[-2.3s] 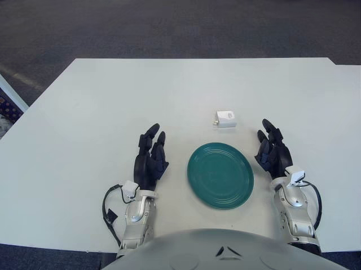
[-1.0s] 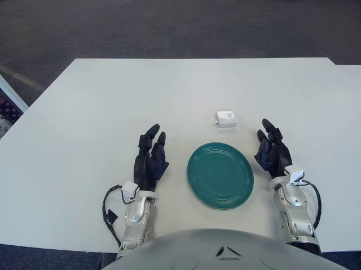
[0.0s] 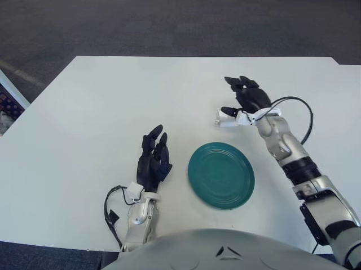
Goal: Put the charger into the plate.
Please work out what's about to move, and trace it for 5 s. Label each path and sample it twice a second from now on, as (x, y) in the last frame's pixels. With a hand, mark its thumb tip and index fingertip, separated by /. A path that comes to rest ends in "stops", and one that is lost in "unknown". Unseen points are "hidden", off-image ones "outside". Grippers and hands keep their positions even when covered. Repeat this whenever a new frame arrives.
white charger: (226, 119) (226, 119) (226, 119) (226, 118) (228, 116) (230, 116) (233, 116) (234, 116) (235, 115) (228, 116) (213, 130)
right robot hand: (222, 109)/(225, 78) (218, 117)/(220, 87) (217, 121)/(218, 94) (219, 124)/(220, 98) (221, 127)/(221, 102) (223, 126)/(225, 104) (225, 125)/(228, 106) (226, 126)/(228, 106) (227, 127)/(228, 105) (222, 130)/(221, 105) (209, 147)/(202, 117)

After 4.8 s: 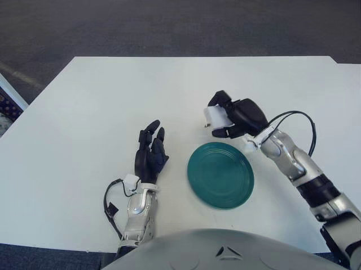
white charger: (218, 118) (210, 146) (210, 170) (210, 173) (210, 175) stops
left robot hand: (162, 128)/(159, 121) (162, 129)/(159, 121) (164, 128)/(161, 121) (162, 129)/(160, 121) (160, 129)/(158, 121) (158, 129)/(157, 120) (157, 128)/(154, 119) (153, 129)/(150, 119) (152, 132)/(151, 122) stops
right robot hand: (213, 133)/(209, 105) (208, 164)/(198, 132) (213, 187)/(198, 156) (214, 186)/(197, 155) (215, 186)/(196, 154) (215, 183)/(194, 150) (213, 173)/(190, 131) (221, 156)/(203, 116) (240, 139)/(235, 117) (250, 128)/(254, 118) (248, 125)/(252, 117)

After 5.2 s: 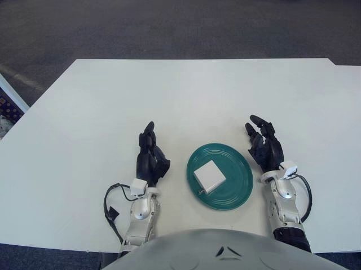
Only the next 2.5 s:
left robot hand: (153, 132)/(152, 122) (162, 128)/(160, 118) (166, 124)/(163, 115) (166, 123)/(164, 114) (166, 125)/(165, 116) (166, 127)/(165, 118)
right robot hand: (246, 124)/(251, 116) (249, 120)/(253, 112) (251, 118)/(254, 111) (252, 120)/(255, 113) (253, 125)/(257, 117) (255, 129)/(259, 121)

